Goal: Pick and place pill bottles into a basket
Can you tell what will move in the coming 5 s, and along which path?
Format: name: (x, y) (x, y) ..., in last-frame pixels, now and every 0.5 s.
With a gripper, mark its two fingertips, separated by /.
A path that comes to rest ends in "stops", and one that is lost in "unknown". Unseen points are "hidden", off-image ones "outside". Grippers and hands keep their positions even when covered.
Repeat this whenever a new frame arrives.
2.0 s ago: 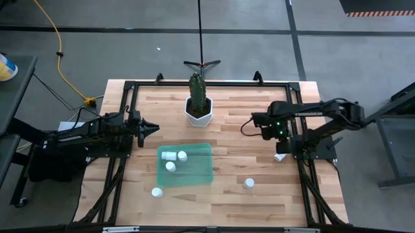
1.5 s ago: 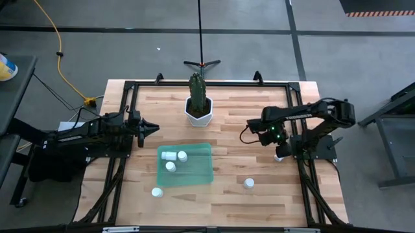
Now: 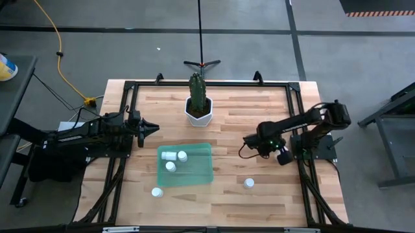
white pill bottle: (280, 156) (281, 155) (282, 154) (283, 155) (284, 155) (286, 155) (286, 156) (288, 157) (287, 162) stops
robot's right gripper: (287, 155)/(282, 143) (285, 157)/(277, 145) (285, 159)/(279, 147) (286, 161)/(280, 148) (285, 165)/(280, 152) (286, 167)/(281, 154) (286, 165)/(283, 156) (285, 164)/(284, 161) (269, 179)/(267, 169) (267, 180)/(264, 167) (265, 172)/(265, 160)

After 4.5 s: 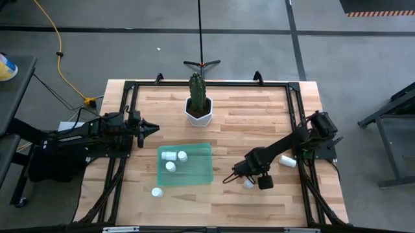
white pill bottle: (288, 161) (288, 161) (288, 161) (288, 161) (288, 161) (288, 165) (288, 168) (286, 168) (283, 169) (281, 169) (279, 170)
robot's right gripper: (267, 180)/(264, 167) (265, 172)/(265, 160) (274, 166)/(274, 153) (283, 167)/(286, 154) (287, 169)/(292, 157) (286, 172)/(291, 162) (288, 169)/(290, 166) (290, 169)/(290, 169) (288, 171)/(290, 168) (274, 176)/(279, 167) (273, 174)/(276, 169)

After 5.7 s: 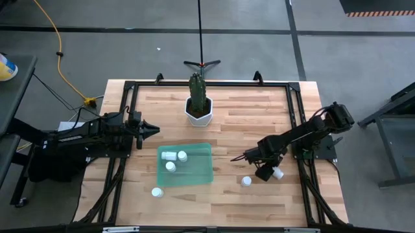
white pill bottle: (276, 172) (263, 166) (244, 160) (221, 154) (203, 145) (195, 132) (204, 117) (214, 114) (209, 117) (203, 118) (199, 119)
robot's left gripper: (159, 128)/(160, 131) (159, 128)/(160, 131) (159, 128)/(160, 131) (159, 128)/(160, 131) (159, 128)/(160, 131) (159, 128)/(160, 131) (160, 125)/(160, 128) (159, 123)/(159, 126) (144, 108)/(142, 112) (170, 121)/(168, 125) (170, 115)/(168, 120)
robot's right gripper: (271, 173)/(275, 167) (261, 167)/(264, 162) (242, 159)/(246, 155) (215, 155)/(218, 153) (199, 144)/(201, 144) (192, 126)/(192, 125) (201, 110)/(199, 108) (219, 111)/(213, 105) (213, 117)/(207, 109) (206, 117)/(201, 110) (200, 121)/(195, 113)

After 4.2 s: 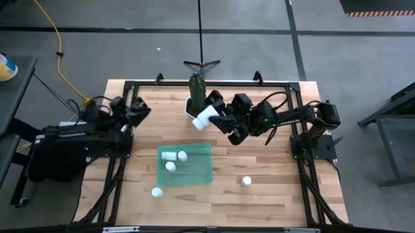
white pill bottle: (206, 118) (201, 118) (197, 119) (194, 120) (193, 118) (192, 112) (192, 109) (192, 108) (192, 107) stops
robot's left gripper: (153, 110)/(151, 113) (173, 123)/(171, 127) (173, 113)/(171, 117) (180, 119)/(178, 123) (182, 112)/(176, 125) (183, 106)/(178, 121) (192, 107)/(187, 122) (194, 106)/(190, 120) (194, 107)/(191, 116) stops
robot's right gripper: (209, 116)/(204, 109) (203, 119)/(198, 111) (199, 121)/(195, 113) (195, 119)/(192, 112) (195, 119)/(191, 112) (192, 112)/(189, 105) (192, 108)/(189, 101) (191, 108)/(189, 101) (191, 106)/(189, 99) stops

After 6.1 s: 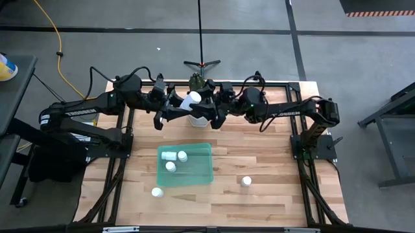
white pill bottle: (190, 102) (187, 110) (182, 118) (173, 126) (163, 135) (167, 147) (169, 158) (168, 161) (172, 164) (176, 167) (182, 169)
robot's left gripper: (193, 106)/(191, 114) (193, 108)/(190, 116) (181, 122)/(179, 129) (160, 127)/(159, 134) (156, 136)/(157, 142) (164, 148)/(165, 154) (162, 155)/(162, 162) (156, 156)/(157, 164) (162, 159)/(162, 166) (169, 164)/(170, 171) (174, 162)/(174, 170)
robot's right gripper: (191, 103)/(188, 92) (181, 101)/(182, 82) (198, 107)/(202, 88) (207, 122)/(214, 105) (214, 139)/(221, 124) (224, 144)/(232, 130) (240, 129)/(250, 115) (242, 115)/(254, 103) (237, 112)/(248, 100) stops

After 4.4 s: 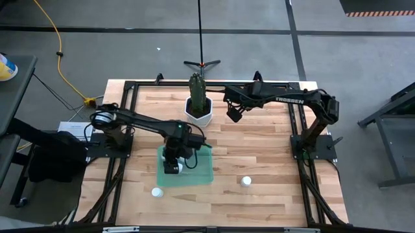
white pill bottle: (174, 166) (184, 170) (178, 168) hidden (169, 179) stops
robot's left gripper: (167, 163)/(168, 170) (177, 164)/(177, 171) (169, 160)/(169, 168) (169, 163)/(169, 170) (171, 163)/(170, 171) (179, 162)/(178, 171) (184, 136)/(183, 146) (173, 106)/(174, 116) (170, 95)/(171, 105) (167, 96)/(166, 105) (153, 110)/(152, 118)
robot's right gripper: (237, 111)/(248, 99) (237, 111)/(248, 99) (236, 110)/(248, 98) (235, 109)/(247, 98) (235, 109)/(247, 98) (234, 110)/(246, 99) (234, 112)/(246, 101) (228, 117)/(239, 107) (209, 134)/(218, 123) (196, 150)/(202, 139) (201, 146)/(207, 134)

